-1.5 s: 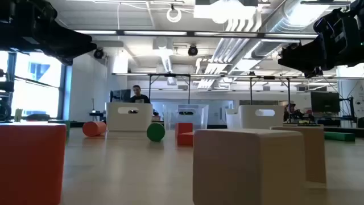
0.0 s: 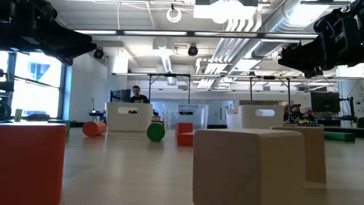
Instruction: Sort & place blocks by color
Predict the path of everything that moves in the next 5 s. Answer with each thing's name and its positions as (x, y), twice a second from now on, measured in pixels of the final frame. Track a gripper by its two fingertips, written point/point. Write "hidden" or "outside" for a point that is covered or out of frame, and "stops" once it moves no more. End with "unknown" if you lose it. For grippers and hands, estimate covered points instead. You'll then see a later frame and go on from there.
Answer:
robot's right gripper: (281, 57)/(278, 62) (281, 57)/(278, 62) (281, 57)/(278, 62) (281, 57)/(278, 62) (281, 58)/(278, 62) (281, 56)/(277, 60) (283, 21)/(279, 29) outside/(281, 8) (271, 12)/(271, 28) (281, 67)/(284, 76) (294, 108)/(297, 111)

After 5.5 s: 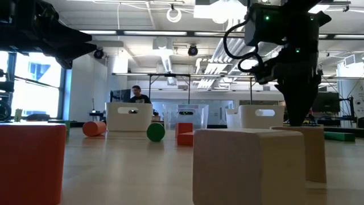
flat wooden block: hidden hidden hidden (236, 78) (243, 86) (251, 95) hidden hidden hidden hidden hidden
robot's left gripper: (97, 47)/(93, 39) (97, 47)/(93, 39) (97, 47)/(93, 37) (94, 26)/(90, 16) (100, 34)/(99, 27) (104, 49)/(103, 45) (84, 78)/(81, 74) (65, 102)/(59, 102) (61, 116)/(54, 119) (62, 127)/(55, 131) (61, 131)/(56, 133)
robot's right gripper: (293, 127)/(298, 127) (301, 145)/(305, 142) (300, 142)/(302, 141) (237, 88)/(240, 88) (234, 70)/(237, 68) (248, 92)/(252, 91) (251, 107)/(255, 106) (250, 108)/(255, 106) (249, 108)/(256, 106) (248, 108)/(255, 106) (246, 108)/(253, 106)

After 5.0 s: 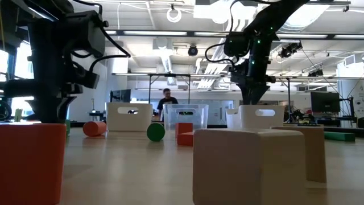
green cube: (60, 128) (77, 112) (94, 102) (112, 93) (121, 89) hidden hidden hidden hidden hidden hidden
robot's left gripper: (61, 131)/(56, 133) (80, 115)/(77, 117) (117, 85)/(118, 87) (121, 86)/(123, 87) (120, 93)/(124, 93) (121, 92)/(127, 92) (127, 84)/(132, 80) (123, 79)/(127, 75) (109, 82)/(111, 77) (102, 79)/(104, 73) (91, 80)/(91, 73)
robot's right gripper: (246, 108)/(253, 106) (241, 106)/(248, 106) (226, 87)/(233, 89) (206, 69)/(213, 75) (195, 57)/(199, 65) (191, 53)/(193, 61) (189, 86)/(186, 87) (179, 106)/(178, 104) (178, 114)/(177, 113) (180, 128)/(177, 126) (180, 130)/(179, 129)

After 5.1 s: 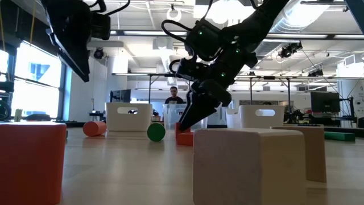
red cube: (183, 130) (179, 103) (185, 86) (192, 94) (194, 100) (188, 126) stops
long green block: hidden hidden hidden hidden hidden hidden hidden hidden hidden (46, 97) (109, 85)
robot's left gripper: (87, 81)/(87, 74) (67, 78)/(62, 70) (44, 86)/(34, 79) (25, 95)/(13, 88) outside outside outside outside outside (49, 101)/(44, 101) (116, 85)/(116, 85)
robot's right gripper: (180, 129)/(179, 128) (176, 99)/(177, 98) (183, 87)/(186, 87) (189, 95)/(192, 96) (190, 98)/(194, 99) (189, 98)/(194, 99) (189, 98)/(194, 99) (187, 95)/(193, 95) (186, 62)/(191, 65) (192, 57)/(197, 64) (196, 51)/(201, 61)

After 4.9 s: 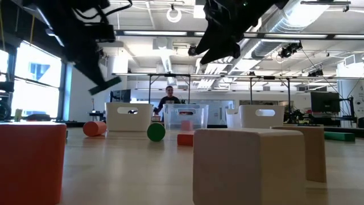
long green block: (105, 86) (127, 80) (128, 96) hidden hidden hidden hidden hidden hidden hidden hidden
wooden cube: (298, 154) (298, 154) (298, 154) (298, 154) (298, 154) (298, 154) (298, 154) (295, 154) (269, 123) (238, 85) (230, 67)
robot's left gripper: (106, 87)/(107, 88) (127, 82)/(129, 82) (126, 98)/(129, 99) (128, 96)/(134, 95) (141, 80)/(146, 76) (146, 71)/(150, 65) (145, 71)/(150, 65) (144, 72)/(149, 66) (133, 77)/(136, 73) (132, 72)/(132, 67) (125, 64)/(123, 57)
robot's right gripper: (196, 54)/(201, 63) (202, 45)/(207, 57) (221, 16)/(224, 38) (259, 26)/(250, 53) (301, 48)/(263, 69) (327, 64)/(263, 75) (329, 129)/(262, 124) (310, 155)/(264, 146) (231, 124)/(219, 121) (202, 72)/(200, 72) (226, 68)/(227, 66)

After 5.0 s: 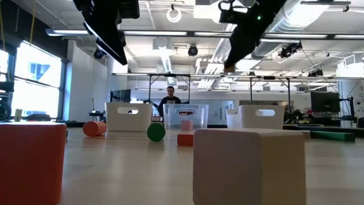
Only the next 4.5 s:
wooden cube: (230, 67) (243, 85) (247, 97) (247, 104) hidden hidden hidden hidden hidden hidden
long red block: hidden hidden hidden hidden hidden hidden hidden hidden (115, 83) (154, 70)
robot's left gripper: (125, 64)/(123, 57) (109, 53)/(100, 43) (68, 39)/(44, 21) (25, 81)/outside outside outside outside outside (101, 97)/(90, 100) (155, 71)/(154, 74)
robot's right gripper: (226, 68)/(227, 66) (240, 86)/(243, 85) (243, 103)/(247, 102) (244, 107)/(249, 105) (238, 100)/(246, 100) (222, 83)/(230, 84) (219, 77)/(227, 78) (215, 73)/(223, 77) (198, 44)/(204, 59) (183, 14)/(189, 35)

